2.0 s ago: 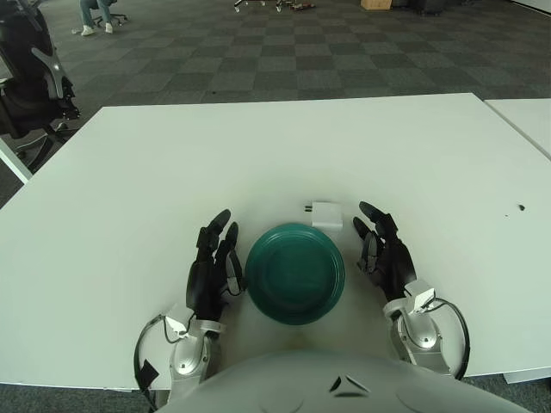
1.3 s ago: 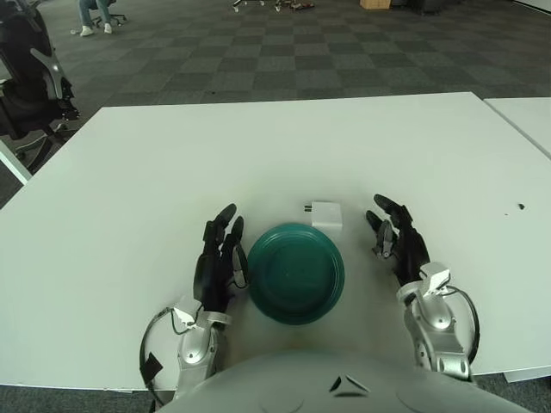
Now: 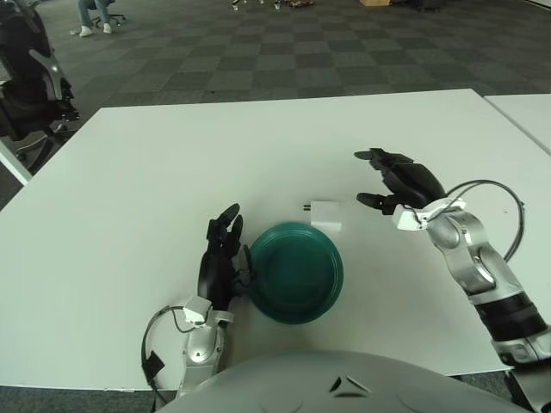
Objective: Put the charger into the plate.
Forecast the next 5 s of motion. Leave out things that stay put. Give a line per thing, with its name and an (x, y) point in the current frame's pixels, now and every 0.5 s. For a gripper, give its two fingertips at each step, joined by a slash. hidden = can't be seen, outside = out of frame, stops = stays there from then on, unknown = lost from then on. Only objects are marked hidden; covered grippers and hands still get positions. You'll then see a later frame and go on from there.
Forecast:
white charger: (325, 215) (325, 215) (325, 215) (325, 215) (321, 216) (316, 212) (313, 196) (313, 199) (313, 201) stops
left gripper: (245, 245)/(238, 205) (250, 239)/(242, 200) (251, 237)/(243, 199) (249, 236)/(242, 199) (251, 236)/(244, 198) (252, 235)/(244, 198) (258, 234)/(249, 197) (259, 233)/(250, 197) stops
right gripper: (357, 197)/(355, 154) (346, 212)/(336, 169) (340, 227)/(326, 184) (338, 236)/(323, 191) (334, 246)/(316, 198) (329, 241)/(310, 193) (325, 225)/(306, 181) (329, 219)/(310, 183) (332, 214)/(313, 186) (335, 215)/(318, 190) (341, 213)/(329, 194)

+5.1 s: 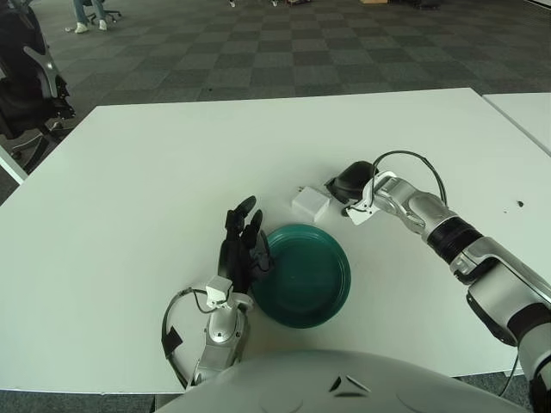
right gripper: (343, 213)/(331, 194) (349, 206)/(342, 189) (356, 199)/(353, 184) (351, 198)/(333, 172) (345, 197)/(315, 164) (338, 196)/(303, 164) (330, 198)/(291, 167) (321, 202)/(280, 171) (321, 209)/(277, 179) (322, 227)/(278, 196) (319, 231)/(281, 198)

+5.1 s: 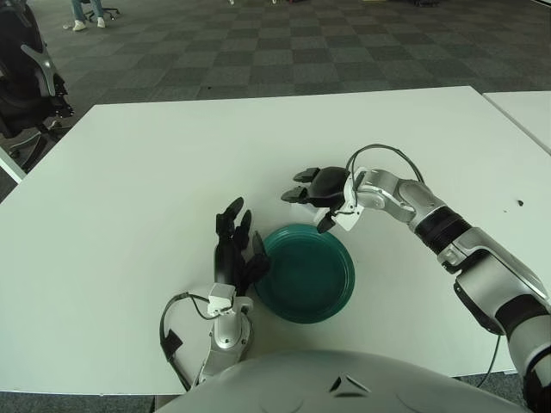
white charger: (311, 203) (312, 204) (314, 200) (315, 198) (316, 198) (319, 199) (321, 206) (322, 205) (323, 204) (317, 178) (309, 147)
left gripper: (256, 231)/(242, 198) (246, 231)/(230, 200) (245, 231)/(228, 200) (246, 231)/(229, 200) (247, 231)/(231, 200) (249, 231)/(232, 199) (249, 231)/(232, 200) (248, 231)/(231, 200) (246, 231)/(230, 200) (247, 226)/(232, 196) (247, 221)/(233, 193)
right gripper: (319, 231)/(282, 198) (319, 229)/(285, 191) (319, 225)/(288, 187) (320, 222)/(291, 184) (321, 221)/(292, 183) (323, 223)/(300, 196) (325, 231)/(303, 204) (325, 230)/(304, 202) (324, 228)/(305, 200) (318, 205)/(295, 174) (311, 176)/(284, 142)

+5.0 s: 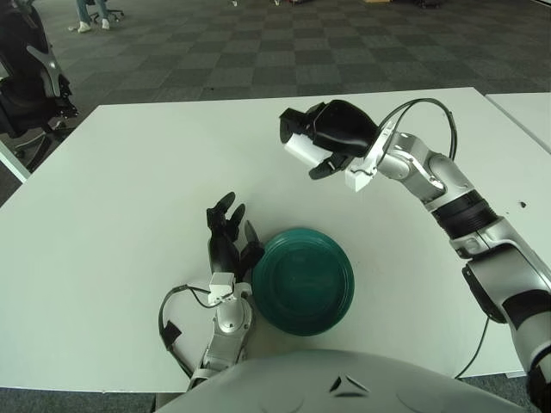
white charger: (309, 147) (309, 179) (312, 214) (318, 246) (321, 276) (320, 281) (316, 288) stops
right gripper: (311, 176)/(284, 142) (317, 207)/(282, 178) (328, 240)/(285, 216) (342, 273)/(291, 252) (348, 301)/(294, 283) (344, 307)/(294, 280) (339, 305)/(293, 277) (336, 296)/(289, 268) (332, 284)/(284, 253) (324, 255)/(280, 219) (320, 225)/(285, 187)

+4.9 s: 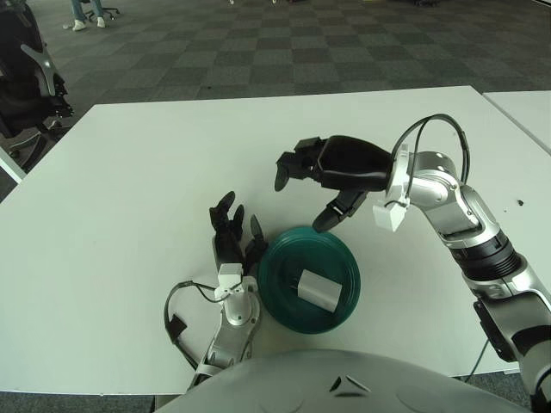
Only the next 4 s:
left gripper: (254, 215)/(233, 192) (255, 214)/(238, 189) (257, 214)/(243, 187) (259, 221)/(247, 193) (254, 230)/(245, 197) (250, 240)/(239, 199) (245, 247)/(233, 201) (243, 251)/(233, 202) (243, 252)/(233, 202)
right gripper: (315, 229)/(277, 189) (338, 208)/(316, 178) (357, 195)/(347, 173) (361, 214)/(350, 187) (364, 228)/(350, 195) (365, 233)/(353, 190) (370, 223)/(364, 181) (372, 220)/(368, 179) (373, 219)/(369, 179)

